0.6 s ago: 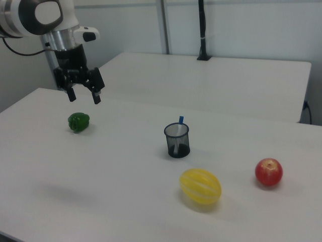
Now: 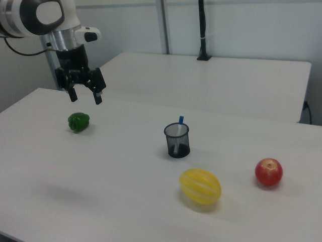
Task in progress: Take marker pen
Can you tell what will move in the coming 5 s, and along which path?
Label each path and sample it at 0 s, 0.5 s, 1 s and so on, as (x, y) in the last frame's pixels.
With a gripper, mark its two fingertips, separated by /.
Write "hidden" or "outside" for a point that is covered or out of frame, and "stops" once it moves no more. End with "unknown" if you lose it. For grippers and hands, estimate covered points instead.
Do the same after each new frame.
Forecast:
gripper: (99, 103)/(76, 101) (99, 103)/(77, 101) (102, 104)/(80, 102) (122, 107)/(99, 105) (153, 109)/(131, 107) (173, 113)/(153, 111) (186, 114)/(166, 111) (190, 116)/(171, 113) (191, 118)/(175, 116) (188, 120)/(180, 119) (186, 119)/(182, 119)

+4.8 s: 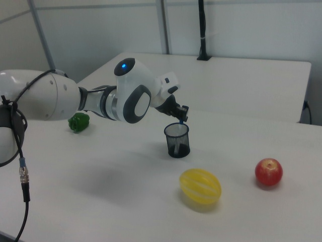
blue and white marker pen: (179, 135) (179, 125) (179, 116) (177, 107) (166, 103) (151, 104) (121, 121) (105, 134) (101, 144) (97, 154) (98, 160)
gripper: (186, 119)/(182, 119) (186, 118)/(182, 117) (186, 106)/(182, 106) (184, 86)/(180, 86) (179, 78)/(176, 77) (159, 85)/(155, 85) (133, 105)/(129, 104) (110, 120)/(106, 120) (103, 130)/(99, 129) (107, 144)/(103, 143) (110, 146)/(102, 145)

